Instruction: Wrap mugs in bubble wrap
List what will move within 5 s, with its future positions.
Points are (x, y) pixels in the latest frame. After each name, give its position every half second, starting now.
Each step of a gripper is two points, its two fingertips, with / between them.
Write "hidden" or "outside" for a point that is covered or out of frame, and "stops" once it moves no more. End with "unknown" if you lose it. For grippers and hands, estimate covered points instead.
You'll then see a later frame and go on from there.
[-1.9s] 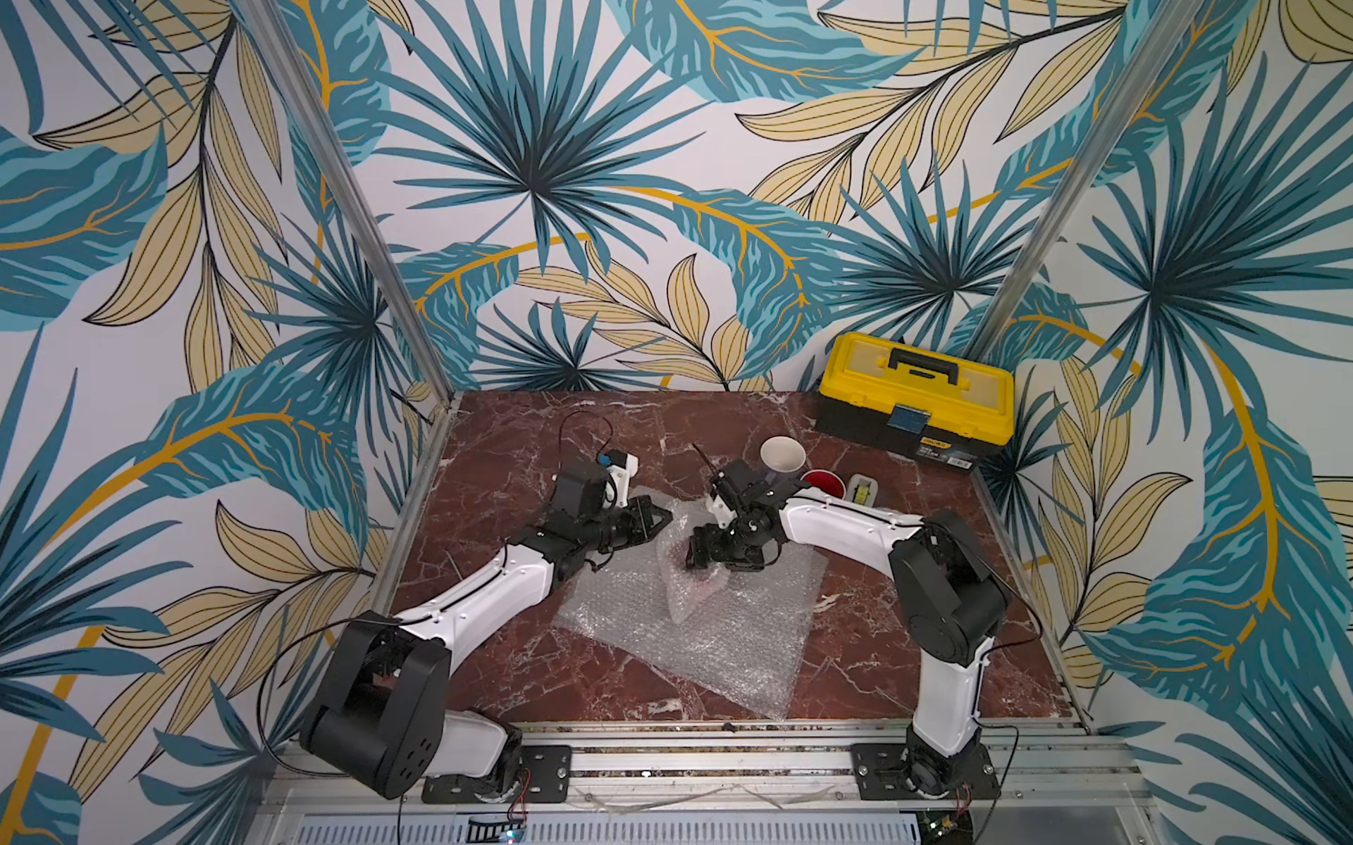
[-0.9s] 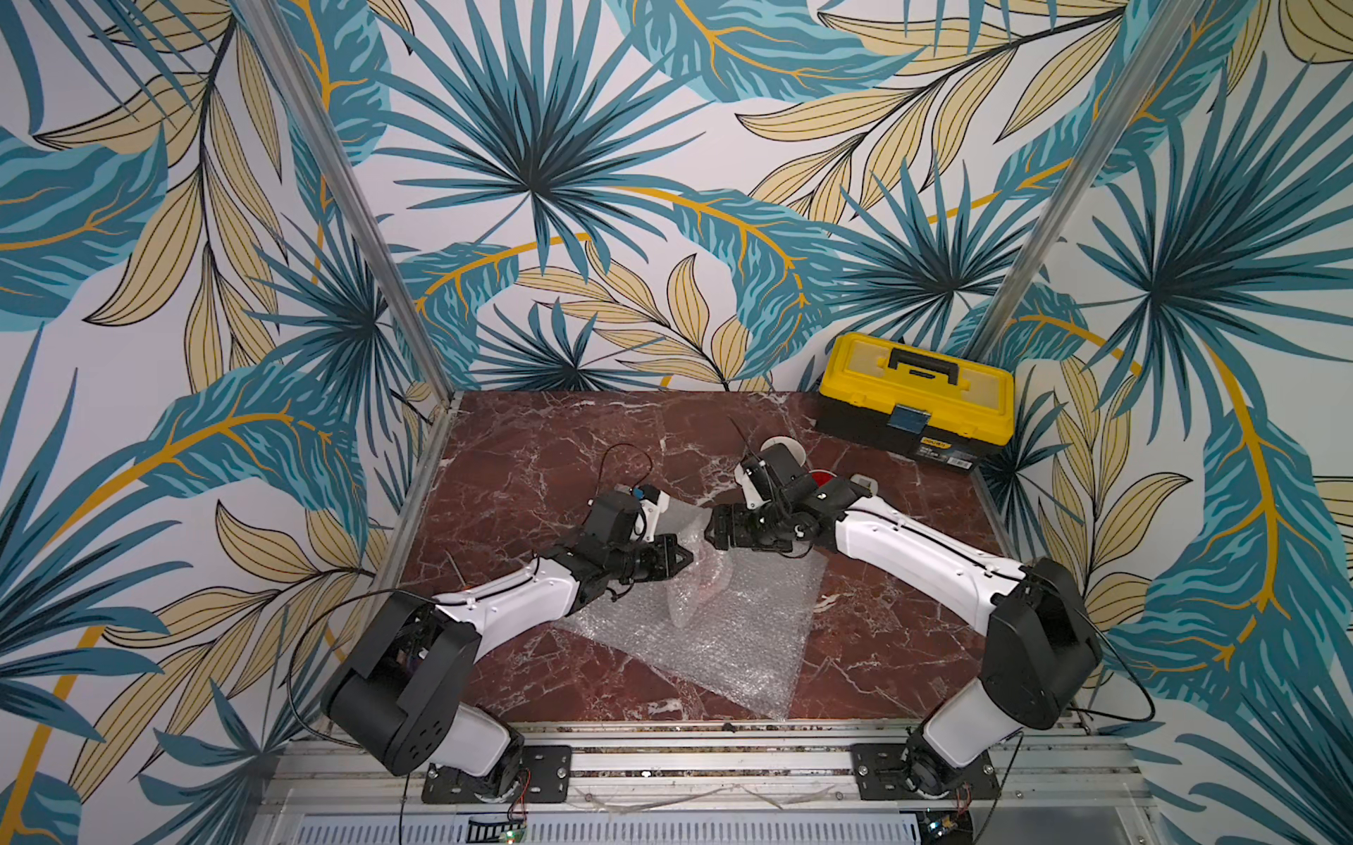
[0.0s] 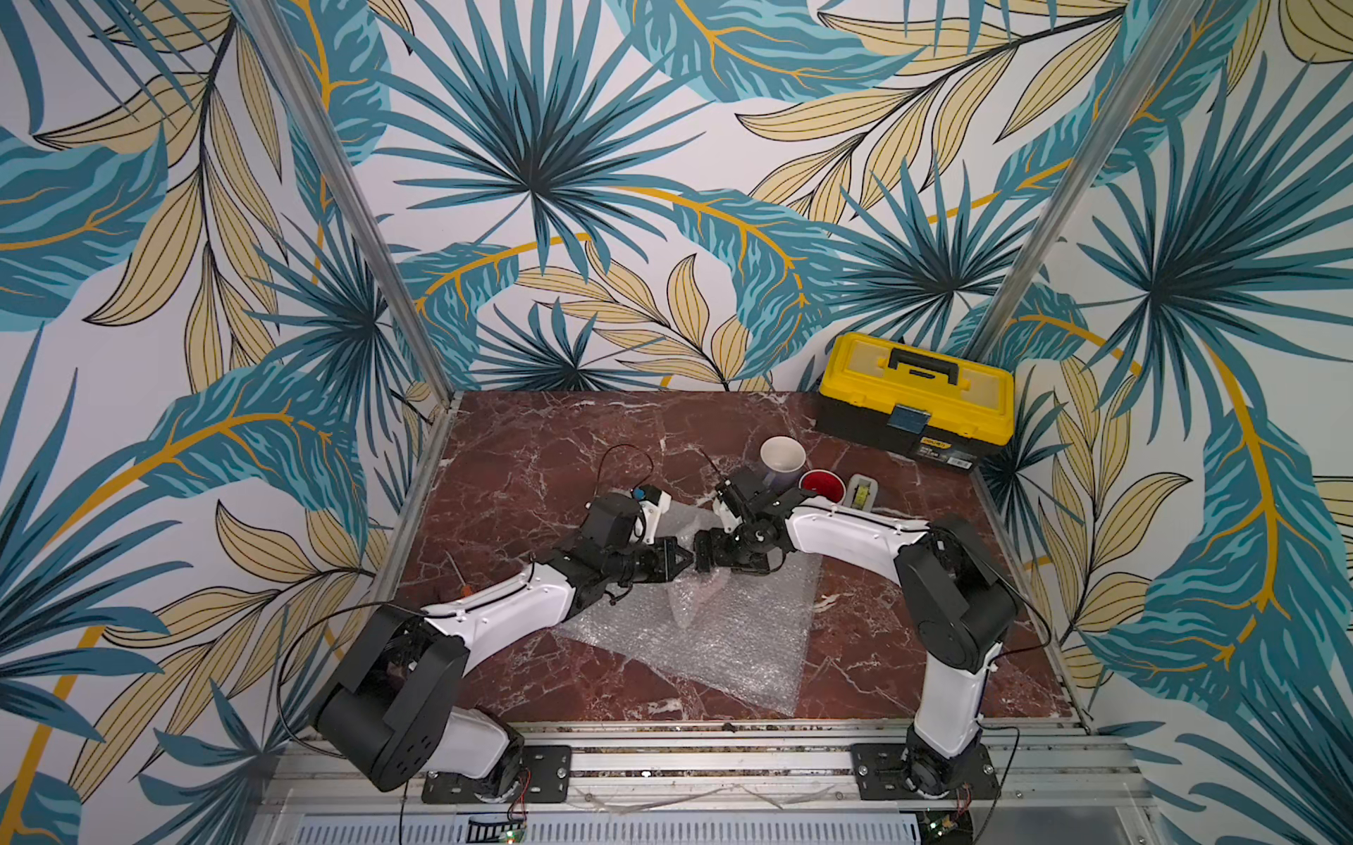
robot's left gripper: (693, 559)/(694, 559) (676, 550)/(680, 549) (687, 561)/(689, 561) (691, 560)/(692, 560) (692, 561)/(692, 561) (685, 552)/(691, 553) (636, 564)/(675, 554) (640, 568)/(679, 555) (641, 567)/(681, 554) stops
robot's right gripper: (692, 566)/(732, 569) (692, 566)/(732, 569) (694, 557)/(735, 560) (692, 534)/(735, 536) (683, 540)/(723, 544) (680, 544)/(719, 549) (682, 550)/(720, 556) (689, 560)/(728, 565) (696, 563)/(735, 567) stops

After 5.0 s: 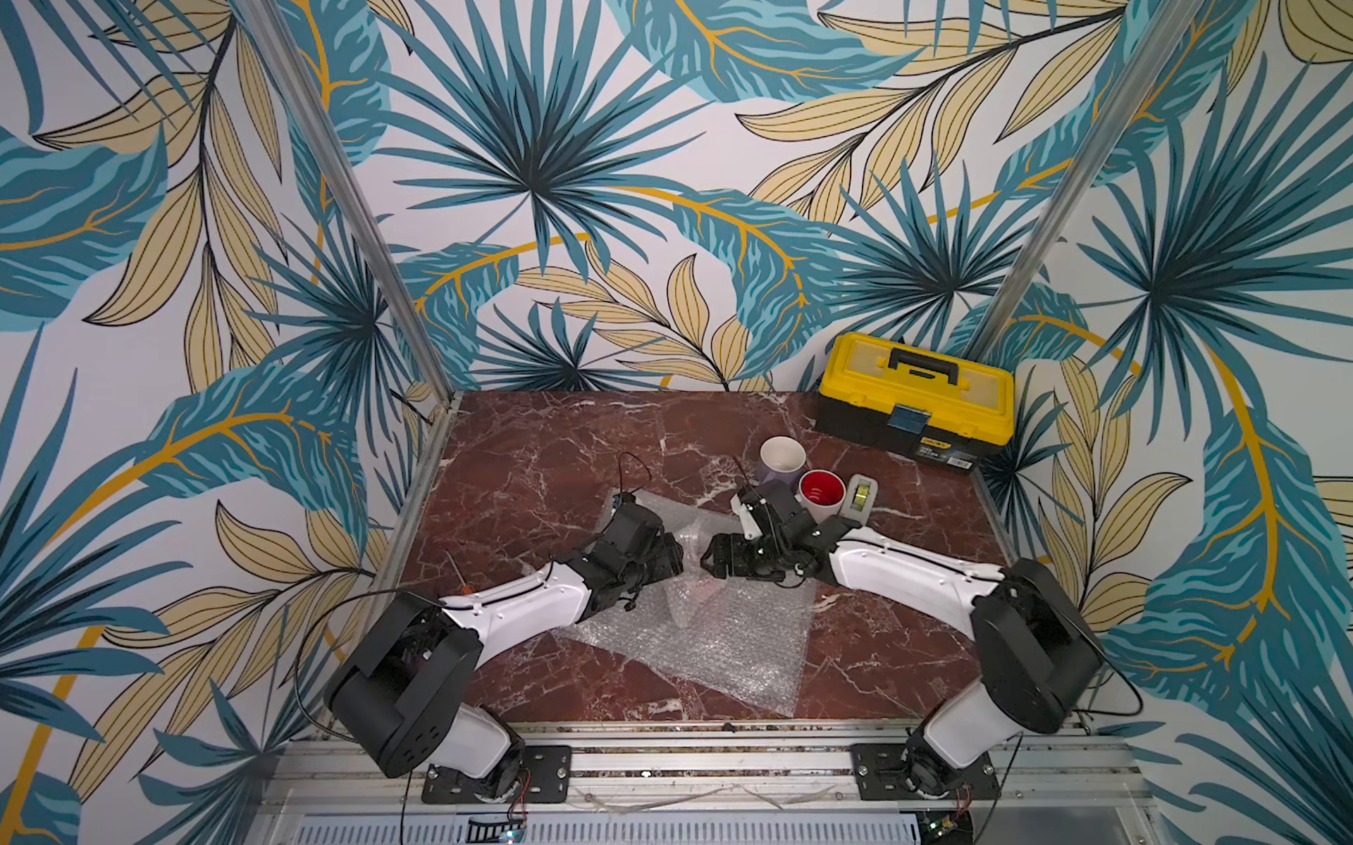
robot's right gripper: (702, 562)/(740, 565) (796, 519)/(836, 530) (858, 510)/(876, 529) (866, 495)/(877, 513) (863, 494)/(870, 508) (858, 497)/(865, 511) (851, 498)/(855, 511) (850, 501)/(852, 507) (853, 506)/(853, 507) (855, 508)/(855, 509) (844, 521)/(845, 522)

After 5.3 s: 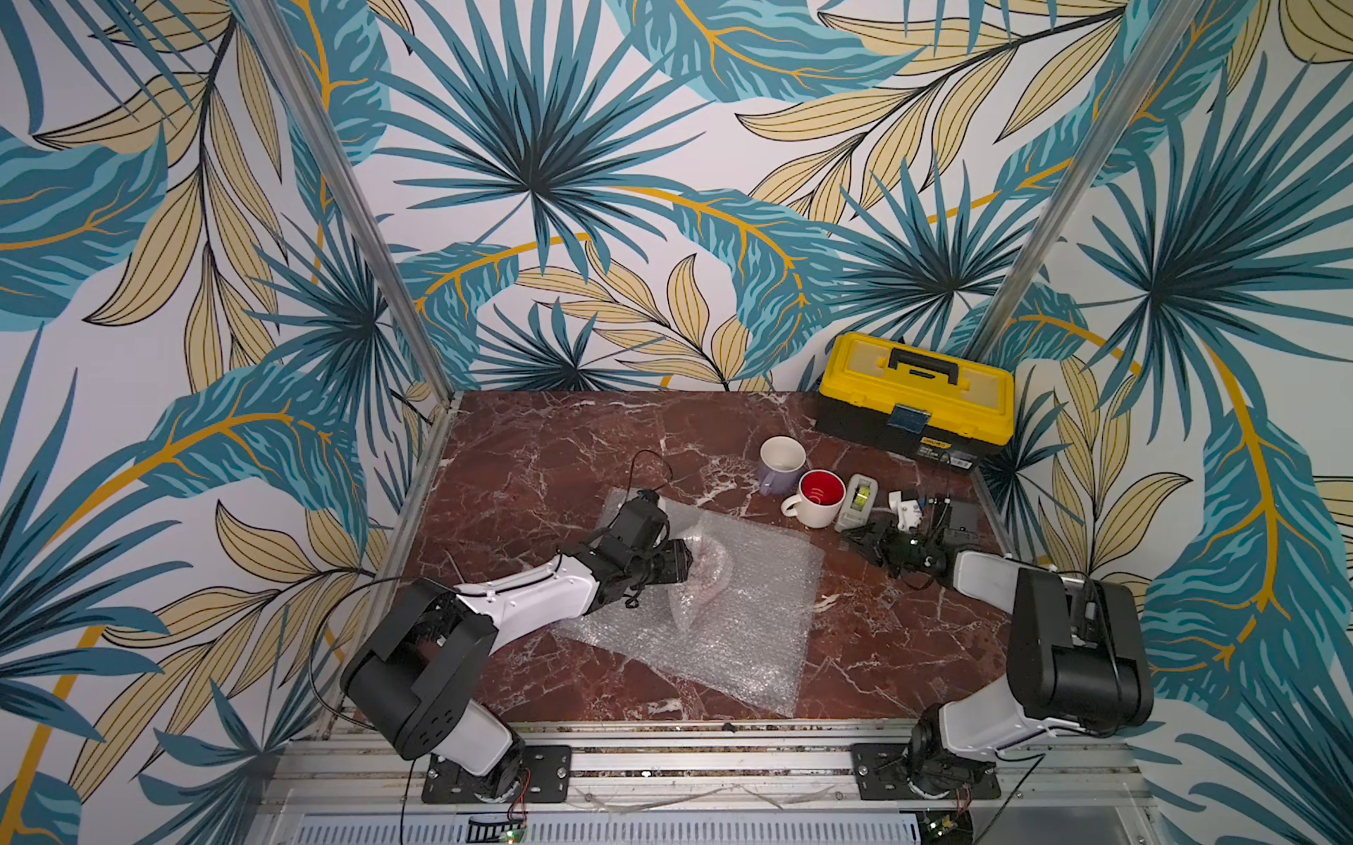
robot's right gripper: (841, 534)/(841, 535) (839, 543)/(839, 543) (843, 561)/(843, 562) (851, 567)/(852, 567) (855, 572)/(856, 573) (858, 586)/(858, 587) (857, 536)/(858, 537) (826, 514)/(826, 515) (739, 508)/(740, 509) (695, 520)/(696, 521) (691, 535)/(691, 535)

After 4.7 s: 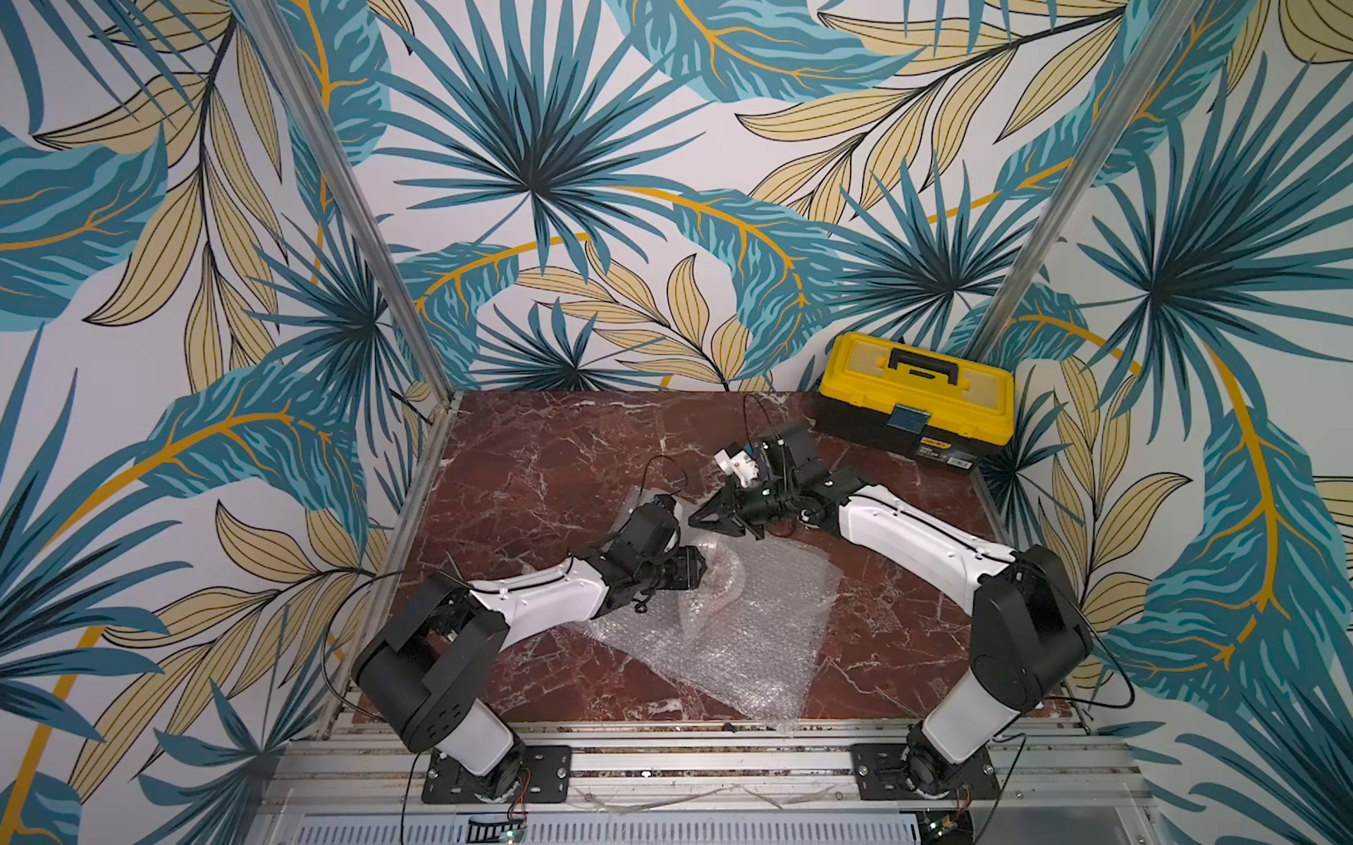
robot's right gripper: (689, 521)/(690, 522) (694, 543)/(695, 544) (700, 550)/(701, 550) (702, 549)/(703, 549) (707, 560)/(708, 560) (712, 580)/(713, 580) (717, 584)/(718, 584) (722, 584)/(723, 584) (725, 583)/(726, 583) (723, 583)/(723, 583) (717, 572)/(731, 573)

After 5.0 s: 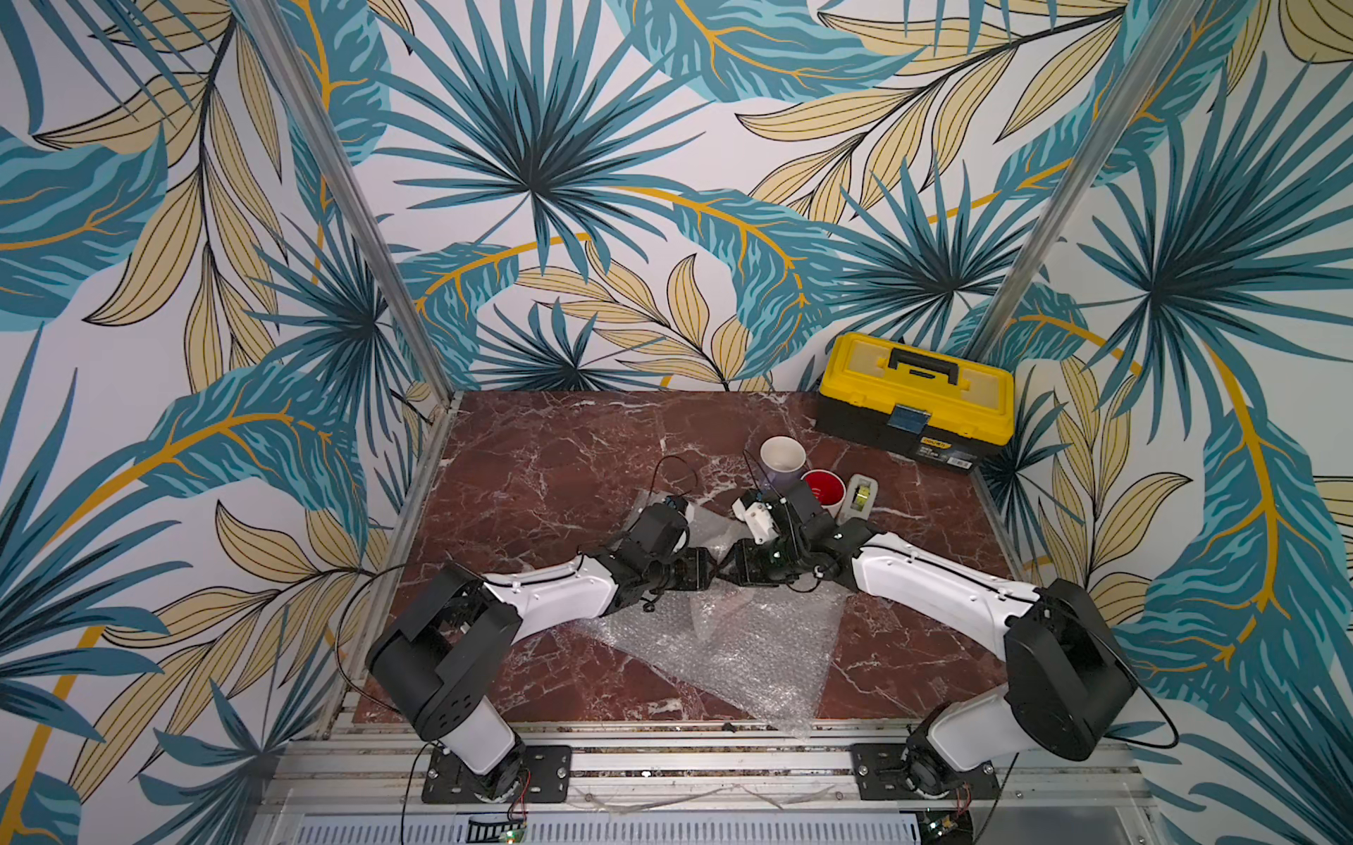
robot's right gripper: (717, 572)/(731, 573) (716, 561)/(737, 563) (709, 546)/(730, 548) (714, 540)/(732, 541) (722, 545)/(739, 545) (720, 575)/(734, 570) (711, 583)/(724, 579) (720, 579)/(724, 578) (726, 570)/(727, 570) (736, 577)/(737, 577) (743, 583)/(744, 583)

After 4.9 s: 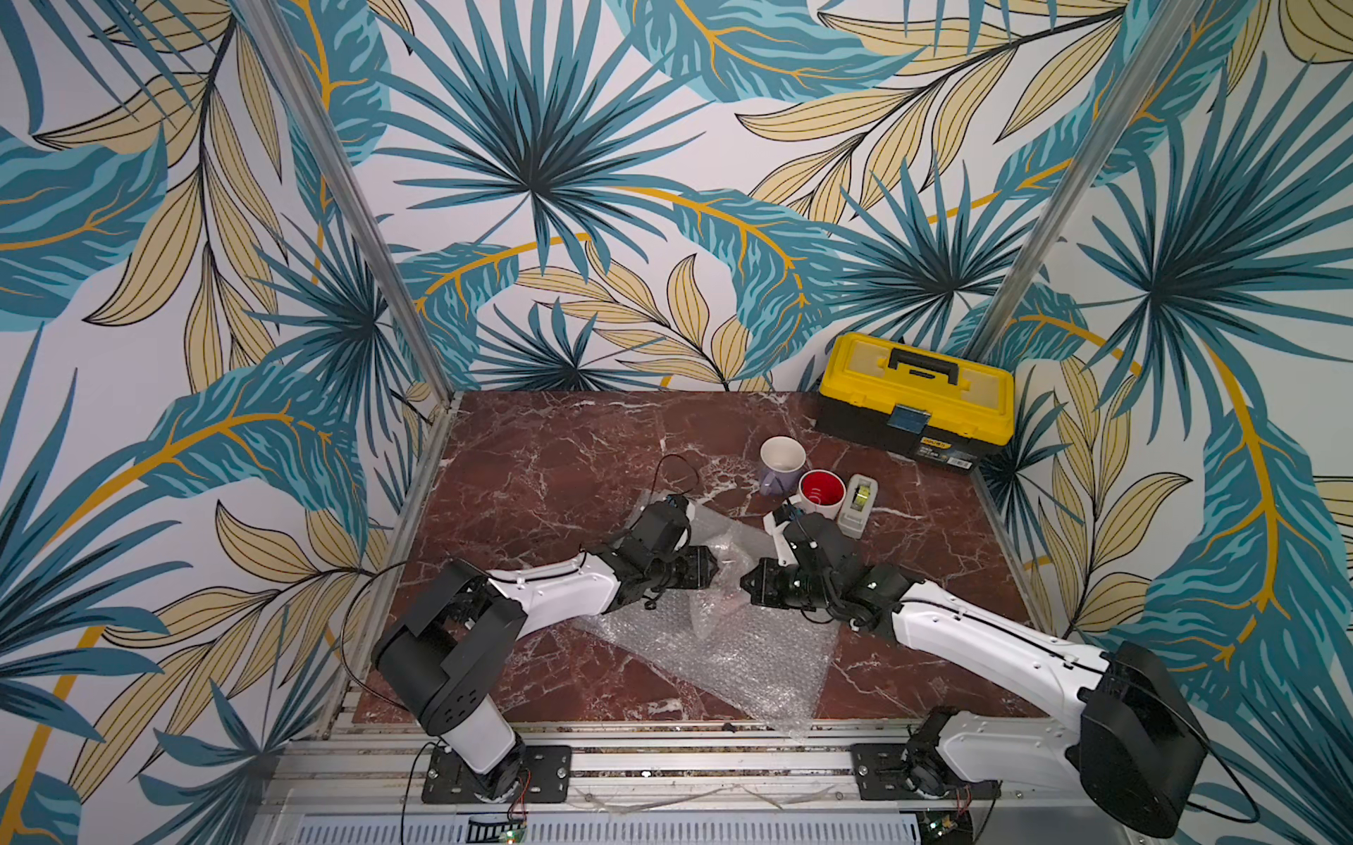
robot's right gripper: (741, 582)/(742, 582) (743, 579)/(744, 579) (741, 575)/(742, 576) (742, 585)/(743, 586) (742, 584)/(747, 586) (753, 591)/(762, 594) (757, 592)/(766, 596) (769, 567)/(779, 567) (751, 551)/(772, 544) (740, 545)/(773, 534) (749, 536)/(770, 534)

